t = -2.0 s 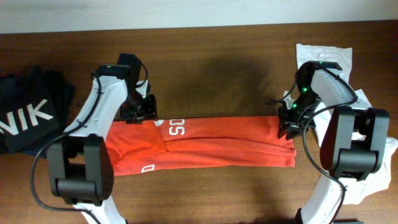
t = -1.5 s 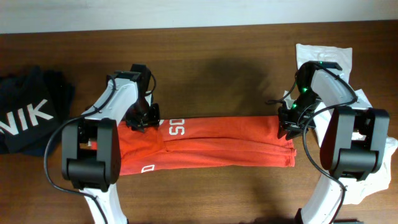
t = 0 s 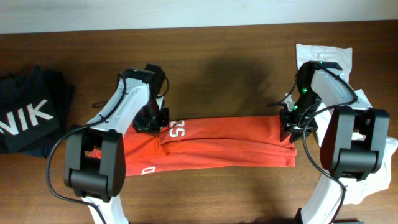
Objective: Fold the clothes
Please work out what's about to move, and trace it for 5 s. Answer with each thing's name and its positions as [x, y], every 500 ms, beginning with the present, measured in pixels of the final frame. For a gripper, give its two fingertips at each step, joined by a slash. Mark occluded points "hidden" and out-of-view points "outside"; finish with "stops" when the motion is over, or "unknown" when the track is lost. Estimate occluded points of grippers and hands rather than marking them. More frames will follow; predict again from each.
red T-shirt with white lettering: [190, 145] [192, 145] [194, 145] [194, 145] [186, 144] [179, 145] stops
robot's left gripper: [156, 133]/[156, 133] [137, 128]/[149, 126] [126, 122]/[138, 119] [126, 124]/[138, 121] [124, 125]/[137, 122] [124, 127]/[137, 124] [124, 127]/[137, 124] [122, 128]/[138, 124] [97, 143]/[118, 136] [108, 147]/[127, 143] [128, 146]/[128, 146]
robot's right gripper: [281, 140]/[289, 142] [285, 141]/[302, 145] [276, 142]/[285, 144] [293, 136]/[293, 136] [248, 128]/[248, 128] [221, 135]/[221, 135] [207, 138]/[212, 135] [228, 126]/[234, 124] [247, 123]/[257, 121] [248, 124]/[260, 122] [249, 124]/[260, 122]

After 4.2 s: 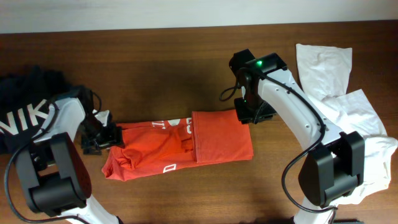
red T-shirt with white lettering: [178, 145] [177, 144] [170, 142] [149, 134] [165, 138] stops
robot's left gripper: [102, 150]/[123, 145] [117, 146]/[131, 142] [108, 140]/[109, 140] [124, 110]/[125, 110] [161, 114]/[162, 114] [162, 122]/[163, 122] [179, 124]/[194, 126] [128, 95]/[143, 92] [123, 107]/[139, 103] stops
robot's right gripper: [247, 123]/[259, 121] [248, 124]/[260, 122] [249, 124]/[261, 122] [263, 119]/[276, 118] [263, 119]/[276, 118] [263, 119]/[276, 118] [263, 119]/[276, 118] [217, 115]/[229, 112] [160, 149]/[169, 139] [155, 147]/[159, 142] [199, 157]/[203, 155]

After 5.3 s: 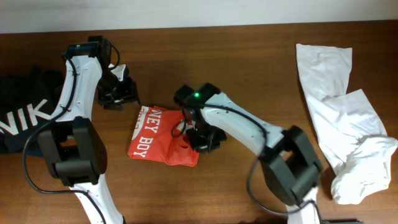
red T-shirt with white lettering: [167, 136] [167, 136] [167, 136] [167, 137] [176, 140] [180, 142] [181, 146] [179, 149] [185, 144] [183, 142] [172, 130]
robot's left gripper: [123, 107]/[139, 103] [123, 107]/[139, 103] [123, 107]/[139, 103] [123, 107]/[139, 103] [123, 107]/[139, 102] [135, 106]/[151, 103] [134, 153]/[146, 151] [127, 129]/[144, 126] [145, 101]/[166, 103] [160, 119]/[176, 122] [175, 125]/[176, 125]
robot's right gripper: [203, 153]/[207, 151] [174, 151]/[180, 146] [215, 170]/[221, 167] [185, 146]/[192, 141] [207, 163]/[214, 159] [211, 138]/[218, 136] [209, 158]/[215, 156] [203, 149]/[211, 145] [216, 119]/[230, 114] [218, 117]/[232, 111] [226, 117]/[240, 111]

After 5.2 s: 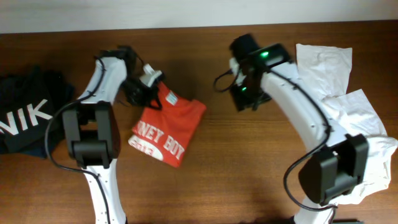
red T-shirt with white lettering: [168, 126] [90, 93] [57, 121] [45, 118] [32, 114] [22, 111] stops
robot's left gripper: [158, 107]/[159, 107] [88, 72]/[89, 72] [38, 102]/[39, 102] [7, 87]/[8, 87] outside/[5, 82] [2, 56]/[36, 47] [94, 78]/[125, 79] [78, 134]/[116, 131] [73, 183]/[113, 178] [74, 187]/[114, 182] [74, 187]/[114, 182]
robot's right gripper: [240, 106]/[254, 101] [287, 87]/[302, 87] [289, 81]/[304, 82] [286, 82]/[302, 82] [277, 82]/[306, 83] [268, 85]/[297, 88] [270, 107]/[300, 112] [287, 132]/[322, 132] [287, 147]/[322, 146] [286, 149]/[322, 144] [279, 134]/[312, 130]

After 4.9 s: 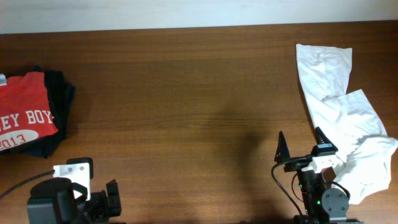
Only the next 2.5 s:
robot's left gripper: [74, 187]/[114, 182] [74, 187]/[114, 182] [74, 186]/[114, 181] [87, 155]/[123, 152] [98, 145]/[131, 143] [98, 145]/[131, 143]

